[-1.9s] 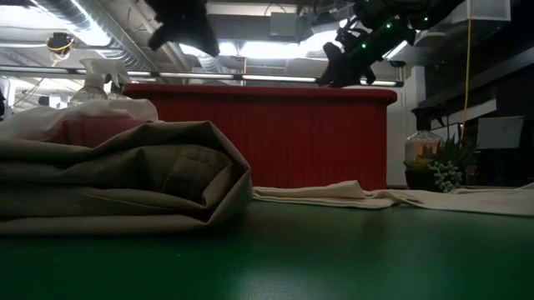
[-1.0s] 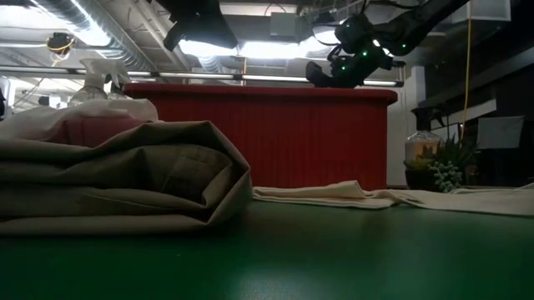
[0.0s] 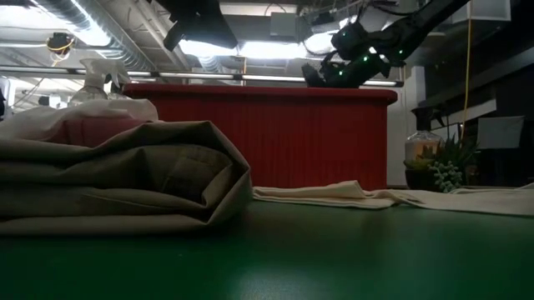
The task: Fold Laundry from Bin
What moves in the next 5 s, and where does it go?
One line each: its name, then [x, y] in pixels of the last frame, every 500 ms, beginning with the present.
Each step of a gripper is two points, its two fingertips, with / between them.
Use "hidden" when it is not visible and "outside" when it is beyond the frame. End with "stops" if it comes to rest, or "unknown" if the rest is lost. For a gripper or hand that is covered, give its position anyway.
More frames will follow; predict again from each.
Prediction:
blue plaid shirt: hidden hidden hidden hidden [260, 72] [268, 51] [283, 55] [291, 78] [292, 89] stops
right gripper: [296, 105]/[317, 112] [298, 123]/[310, 128] [289, 109]/[295, 112] [264, 47]/[270, 52] [249, 10]/[255, 15] outside outside outside outside outside outside

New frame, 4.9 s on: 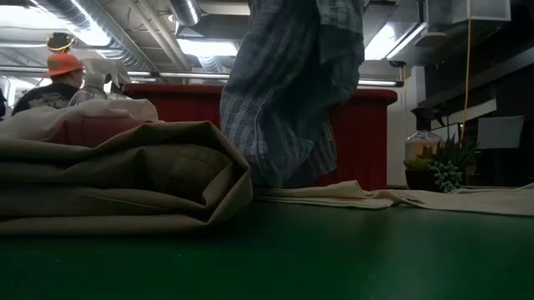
blue plaid shirt: [292, 90] [293, 90] [349, 93] [340, 101] [348, 109] [342, 118] [338, 124] [336, 126] [334, 127] [335, 129] [357, 112]
left gripper: outside outside outside outside outside outside outside outside [309, 13]/[327, 10] [299, 27]/[317, 21] outside

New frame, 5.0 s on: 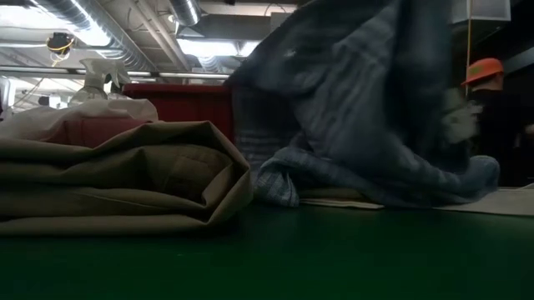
blue plaid shirt: [357, 112] [389, 119] [409, 123] [409, 123] [409, 122] [412, 118] [421, 163] [427, 201] stops
left gripper: outside outside [271, 55]/[286, 58] [305, 136]/[313, 133] [319, 127]/[330, 124] outside outside outside [268, 117]/[276, 119] [246, 150]/[254, 150] [236, 161]/[247, 160]

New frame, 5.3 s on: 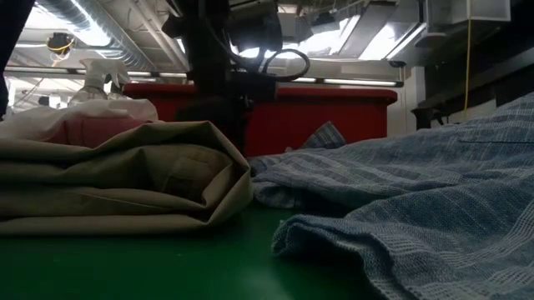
blue plaid shirt: [427, 202] [413, 207] [367, 179] [334, 138] [320, 140] [267, 198] [257, 205] stops
left gripper: [227, 171]/[239, 170] [217, 123]/[224, 122] outside outside outside outside outside outside outside outside outside

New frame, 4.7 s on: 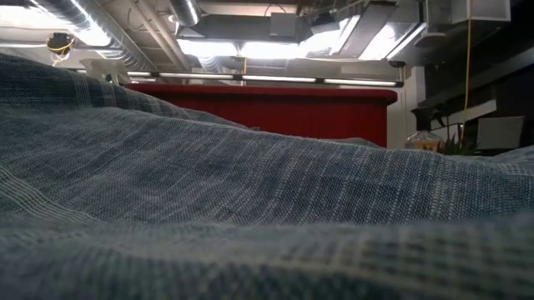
blue plaid shirt: [255, 207] [255, 207] [255, 207] [255, 207] [255, 207] [255, 207] [255, 207] [255, 207] [251, 203] [275, 166] [307, 121]

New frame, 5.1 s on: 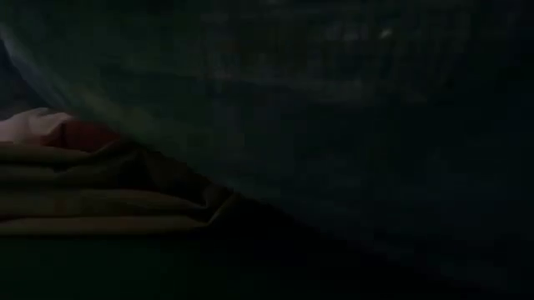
blue plaid shirt: [313, 112] [325, 128] [337, 144] [342, 153] [350, 158] [346, 167] [346, 169] [346, 169] [346, 169] [346, 173] [346, 175]
left gripper: outside outside [97, 93]/[106, 93] [107, 95]/[116, 95] [124, 105]/[133, 105] [121, 110]/[130, 110] [124, 112]/[135, 112] [134, 87]/[141, 86] [68, 58]/[83, 58] [27, 132]/[52, 129] [9, 137]/[27, 134]

